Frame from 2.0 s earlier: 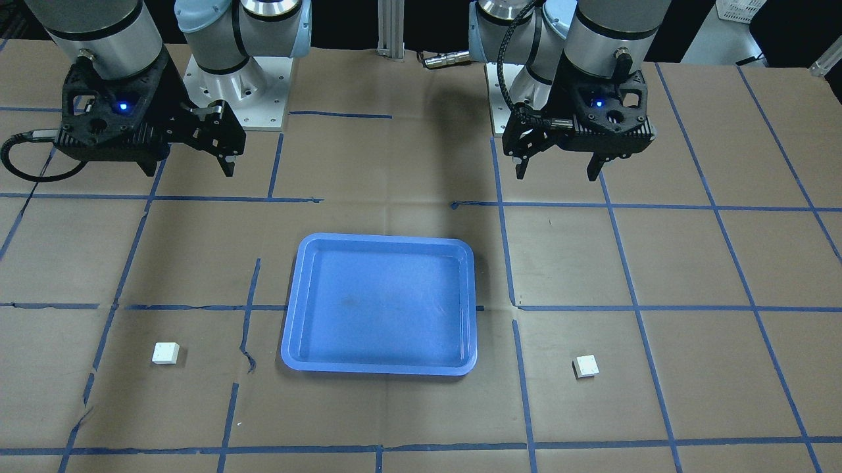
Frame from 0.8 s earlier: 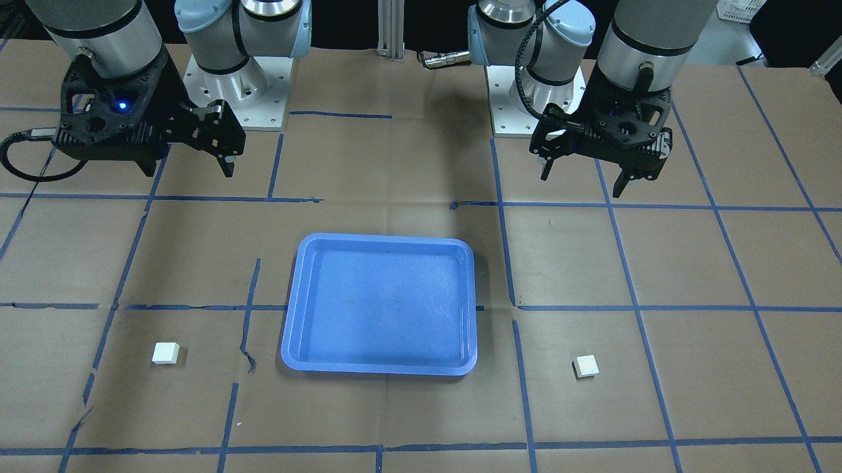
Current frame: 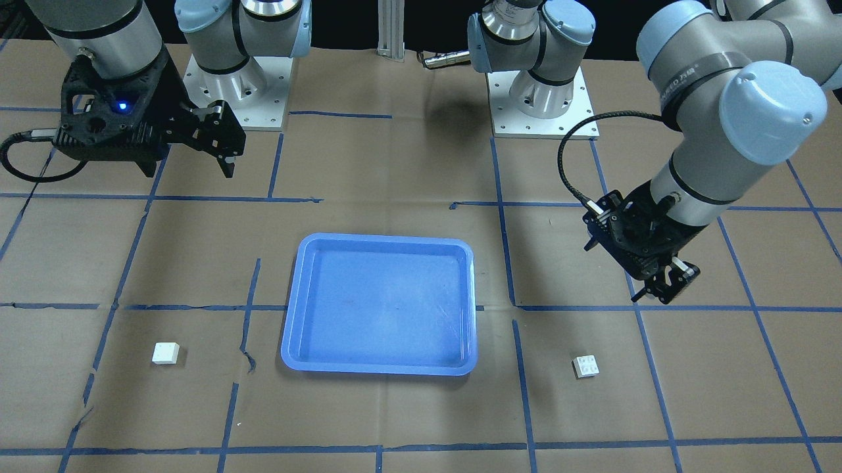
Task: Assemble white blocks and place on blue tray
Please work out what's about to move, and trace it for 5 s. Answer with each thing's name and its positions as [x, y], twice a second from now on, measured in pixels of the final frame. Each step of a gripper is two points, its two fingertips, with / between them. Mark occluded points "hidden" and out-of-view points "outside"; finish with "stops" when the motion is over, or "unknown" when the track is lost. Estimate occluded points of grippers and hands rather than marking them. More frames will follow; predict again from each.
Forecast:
white block: [585, 367] [585, 367] [585, 367] [585, 367] [585, 367] [531, 348] [474, 330] [411, 297] [402, 293] [398, 292] [396, 291]
robot's left gripper: [632, 296]/[590, 250] [632, 358]/[608, 307] [611, 386]/[593, 336] [598, 384]/[584, 337] [591, 379]/[581, 342] [579, 367]/[574, 348] [484, 342]/[483, 324] [413, 305]/[414, 288] [403, 301]/[404, 285] [400, 302]/[400, 286] [399, 304]/[399, 279]
robot's right gripper: [229, 173]/[157, 172] [229, 173]/[157, 173] [228, 172]/[156, 174] [224, 161]/[153, 185] [190, 163]/[144, 214] [114, 195]/[94, 254] [99, 238]/[90, 296] [108, 288]/[98, 344] [140, 326]/[127, 380] [171, 336]/[155, 386] [173, 334]/[160, 383]

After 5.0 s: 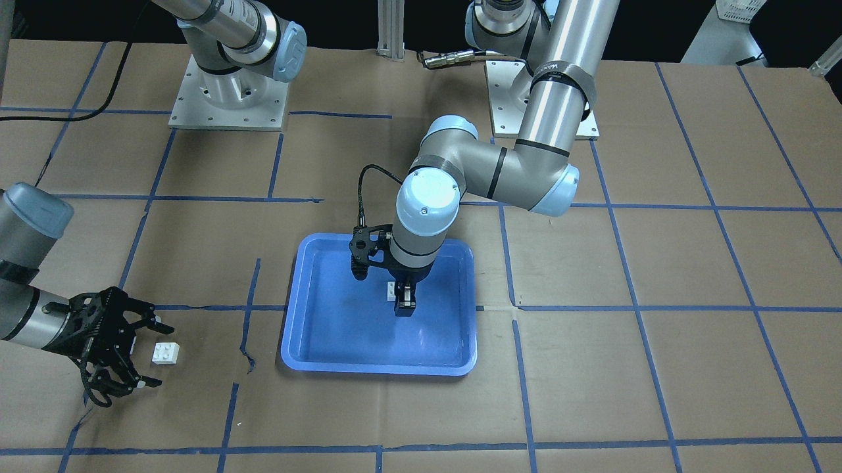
white block: [166, 353] [166, 354] [163, 354] [154, 353] [190, 338] [251, 315] [312, 293] [339, 291] [363, 291] [376, 289] [379, 288]
robot's left gripper: [399, 305]/[399, 276] [411, 285]/[410, 239] [459, 236]/[442, 189] [504, 202]/[464, 162] [540, 183]/[481, 162] [566, 169]/[502, 163] [572, 166]/[509, 160] stops
robot's right gripper: [173, 334]/[160, 383] [171, 338]/[160, 378] [172, 350]/[167, 368] [164, 351]/[158, 370] [164, 323]/[158, 343] [245, 289]/[243, 309] [320, 285]/[318, 303] [362, 283]/[360, 299] [373, 285]/[371, 301] [383, 282]/[382, 297] [383, 282]/[381, 297]

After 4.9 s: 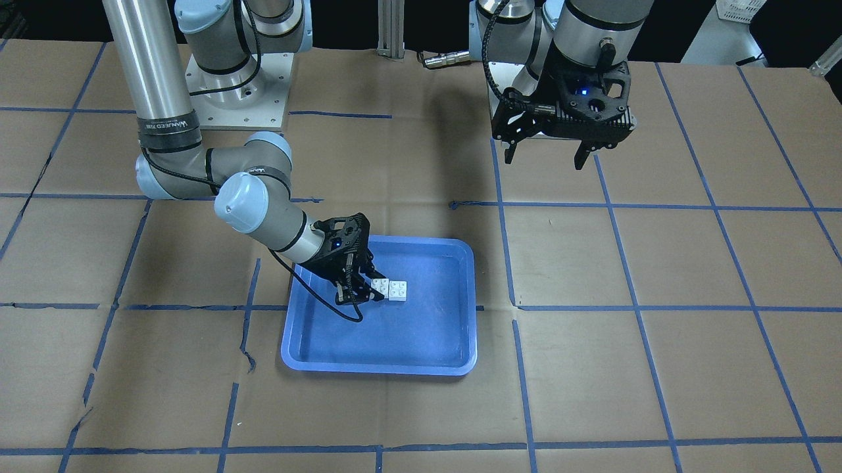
robot's right gripper: [384, 281]/[382, 297] [382, 282]/[380, 298] [383, 282]/[381, 298] [384, 279]/[381, 299] [382, 269]/[376, 307] [375, 272]/[365, 314] [354, 266]/[336, 309] [327, 251]/[288, 287] [291, 233]/[235, 253] [263, 191]/[197, 200] [253, 179]/[186, 183]

